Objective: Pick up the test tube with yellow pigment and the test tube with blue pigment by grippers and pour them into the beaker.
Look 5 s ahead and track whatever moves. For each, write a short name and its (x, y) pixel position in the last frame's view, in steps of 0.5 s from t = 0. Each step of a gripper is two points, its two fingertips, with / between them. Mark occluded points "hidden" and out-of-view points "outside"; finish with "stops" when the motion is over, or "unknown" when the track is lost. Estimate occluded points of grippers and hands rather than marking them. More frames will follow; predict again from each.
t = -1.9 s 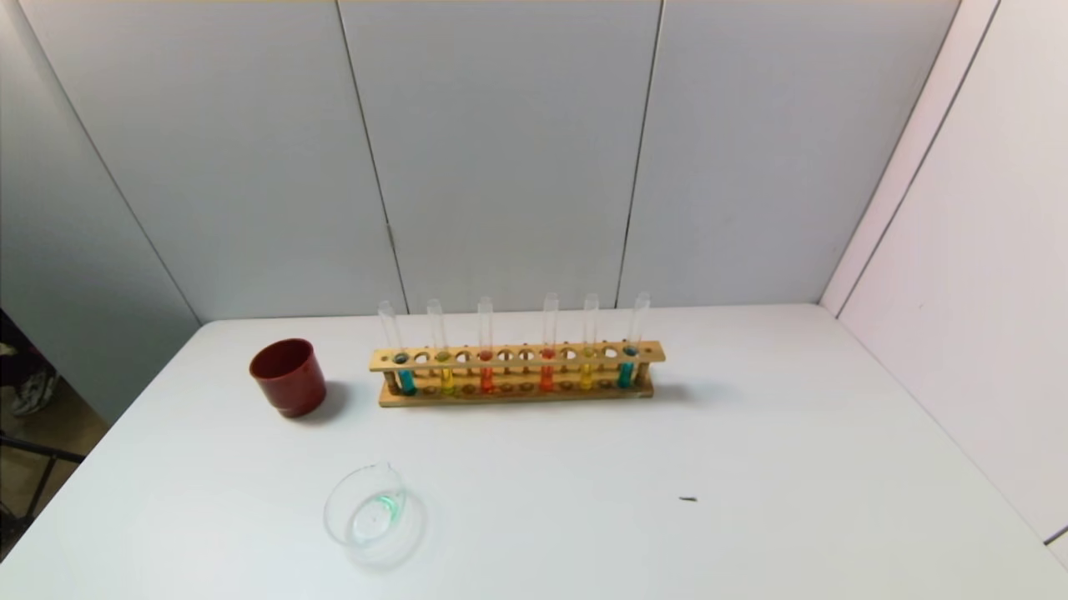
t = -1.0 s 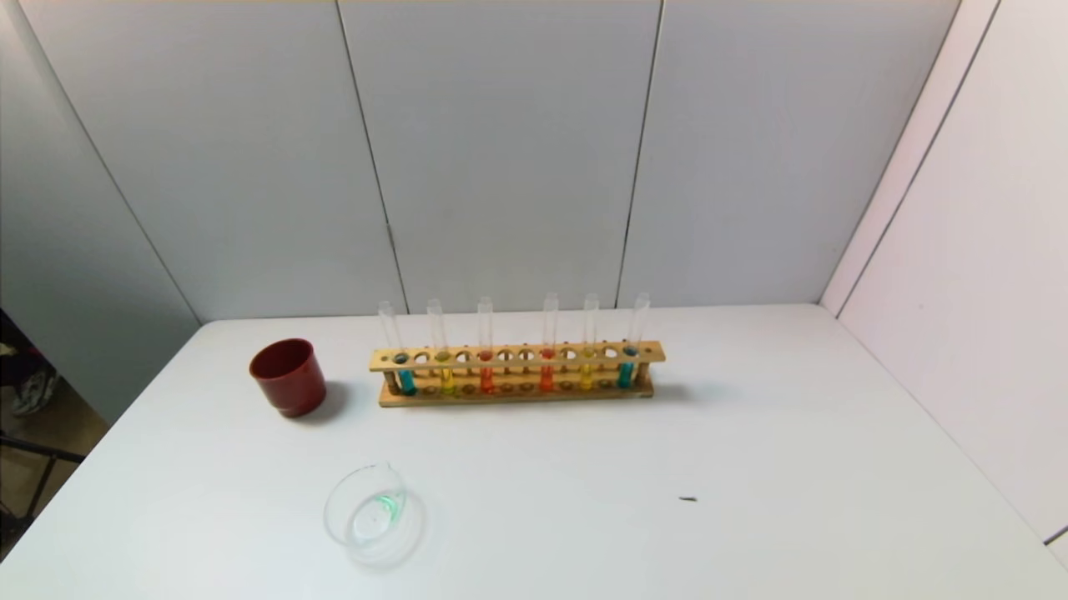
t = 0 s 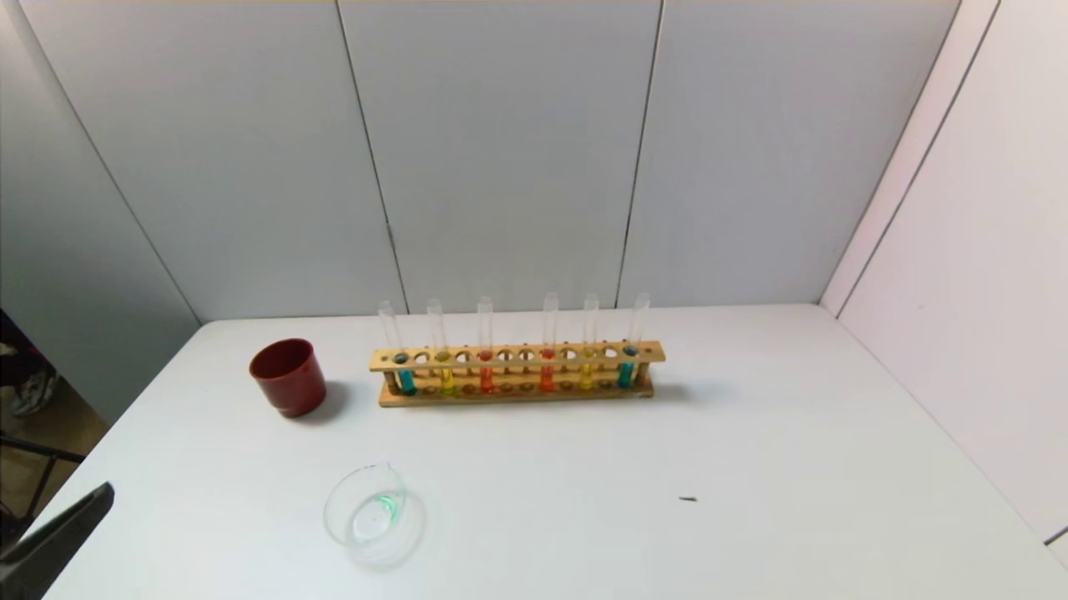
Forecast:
test tube with blue pigment: (397, 348) (397, 348) (397, 348) (397, 348) (397, 348) (397, 348) (397, 348) (397, 348) (396, 340) (390, 319) (377, 294)
robot's left gripper: outside/(114, 486) (183, 351)/(277, 376) (293, 310)/(374, 328) (335, 309)/(407, 321) (347, 318)/(413, 327) (362, 320)/(427, 328) (379, 315)/(427, 320) (397, 321)/(408, 322) (395, 314)/(406, 315) (388, 297)/(399, 298) (378, 268)/(390, 269)

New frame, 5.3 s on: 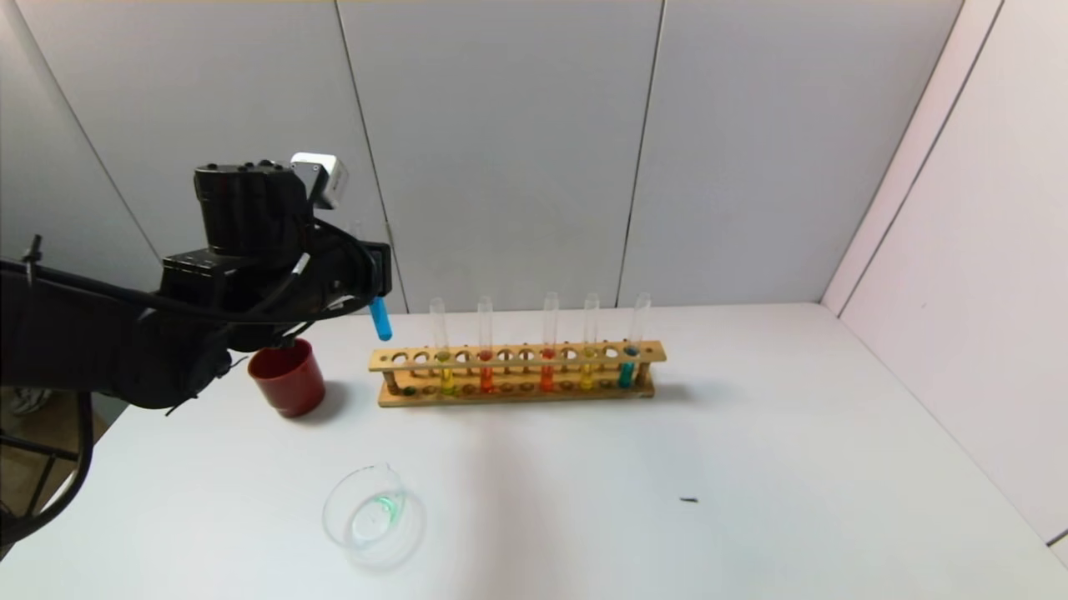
test tube with blue pigment: (370, 282) (296, 319) (215, 367) (192, 425) (190, 472) (212, 495) (233, 514) (242, 529) (252, 543) (247, 545) (236, 543)
robot's left gripper: (369, 248)/(382, 249) (325, 242)/(341, 243) (229, 315)/(248, 320) (196, 386)/(215, 393) (222, 427)/(237, 436) (251, 451)/(263, 462) (291, 475)/(300, 488) (314, 496)/(321, 510) (308, 505)/(313, 520) (304, 513)/(308, 529) (296, 508)/(299, 524)

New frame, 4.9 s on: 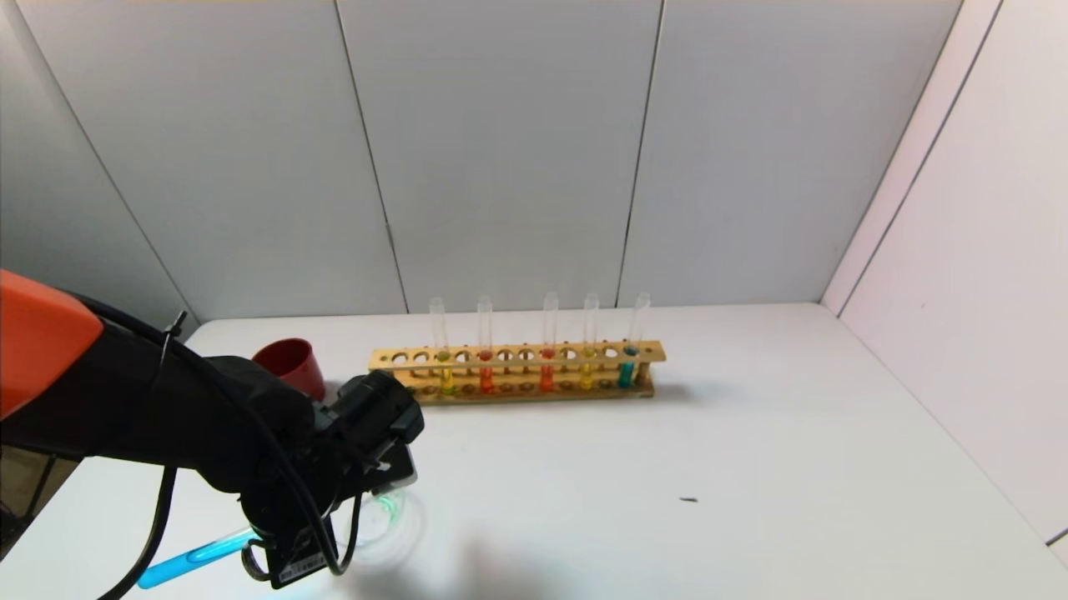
test tube with blue pigment: (239, 543) (221, 540) (221, 530) (221, 519) (222, 508) (231, 506) (235, 504) (236, 503) (227, 498) (249, 536) (277, 519)
robot's left gripper: (297, 510)/(300, 526) (283, 516)/(285, 533) (280, 513)/(281, 530) (286, 503)/(285, 520) (285, 498)/(284, 514) (290, 501)/(288, 518) (293, 501)/(291, 518) (292, 500)/(290, 517) (287, 493)/(285, 510) (313, 511)/(317, 528) (337, 465)/(348, 477)

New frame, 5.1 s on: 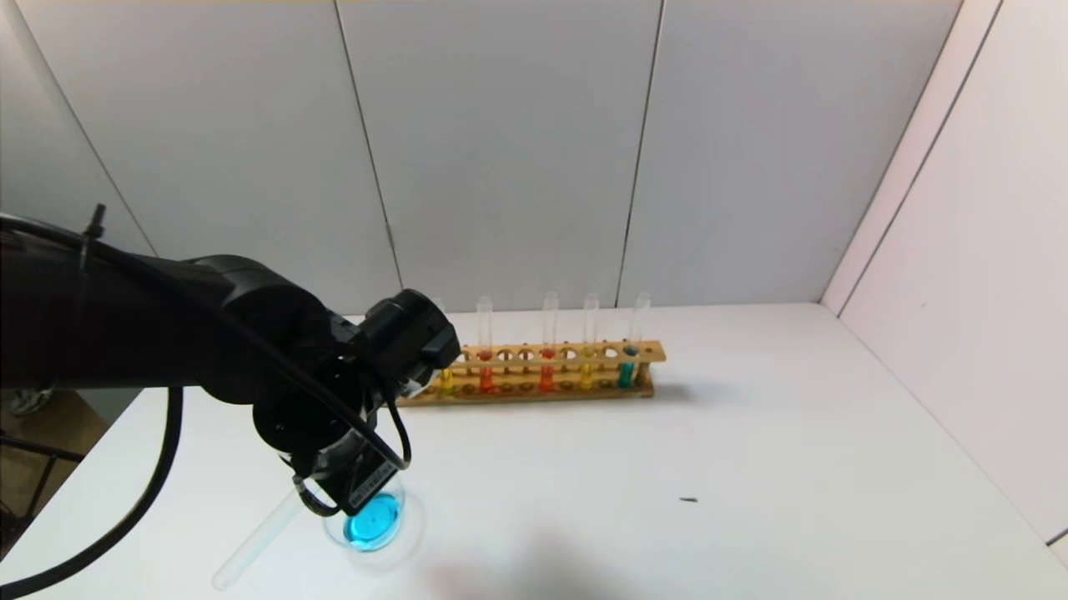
test tube with blue pigment: (280, 517) (262, 474) (239, 397) (229, 327) (265, 301) (276, 303) (278, 317) (281, 342) (285, 360) (288, 365) (291, 367)
robot's left gripper: (338, 455)/(349, 466) (302, 407)/(317, 414) (234, 340)/(252, 344) (241, 276)/(258, 279) (267, 261)/(282, 262) (280, 262)/(293, 263) (282, 278)/(295, 279) (283, 295)/(296, 295) (281, 317)/(294, 316) (267, 319)/(301, 318) (232, 315)/(312, 314)

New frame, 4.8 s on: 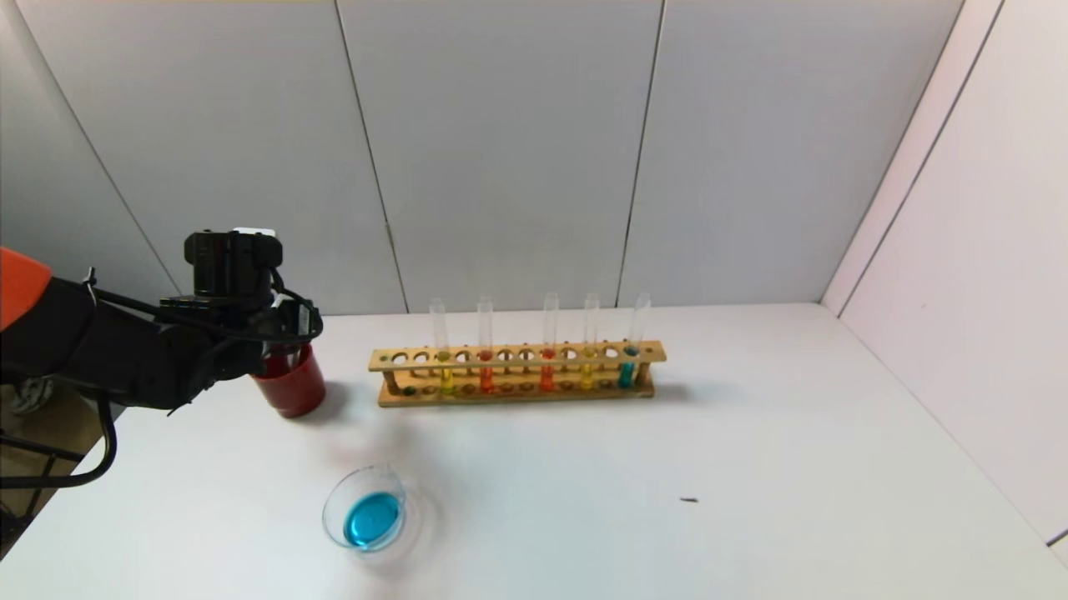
robot's left gripper: (244, 315)/(311, 314) (229, 302)/(313, 301) (231, 272)/(319, 271) (281, 285)/(370, 289) (321, 308)/(409, 314) (358, 327)/(443, 334) (386, 333)/(462, 339) (398, 330)/(468, 334) (413, 321)/(480, 326) (415, 324)/(474, 329) (435, 320)/(448, 321)

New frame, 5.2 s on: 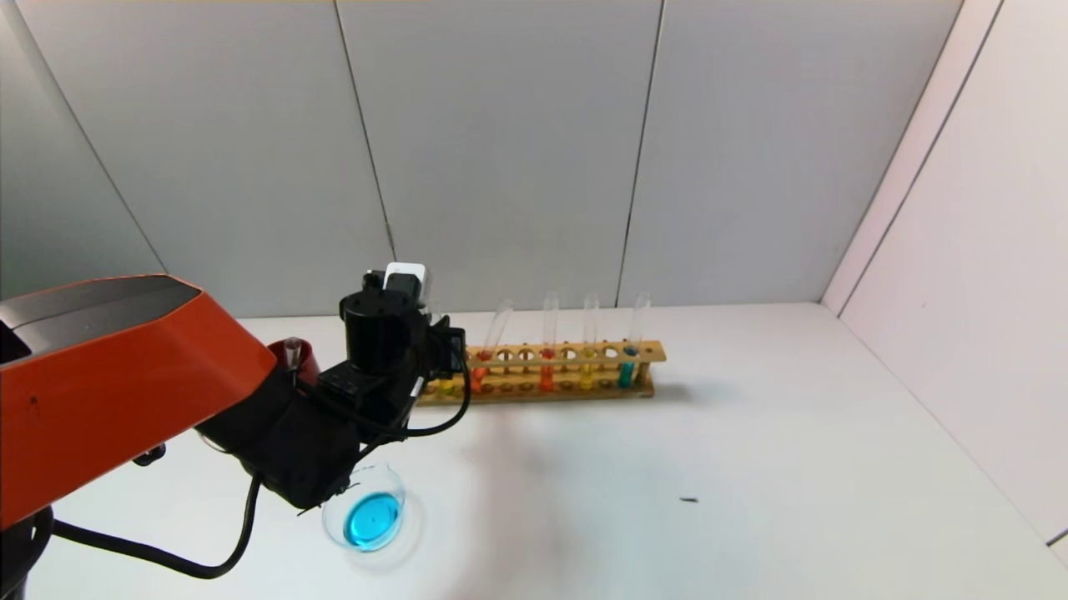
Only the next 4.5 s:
test tube with yellow pigment: (437, 347) (436, 337) (431, 315) (417, 285) (376, 298) (323, 333) (269, 369) (175, 437) (146, 481) (174, 514)
robot's left gripper: (436, 321)/(446, 322) (433, 317)/(443, 318) (425, 292)/(436, 292) (413, 261)/(424, 262) (395, 232)/(407, 233) (348, 247)/(362, 248) (273, 318)/(289, 321) (174, 391)/(193, 394) (164, 431)/(181, 438) (195, 458)/(207, 469)

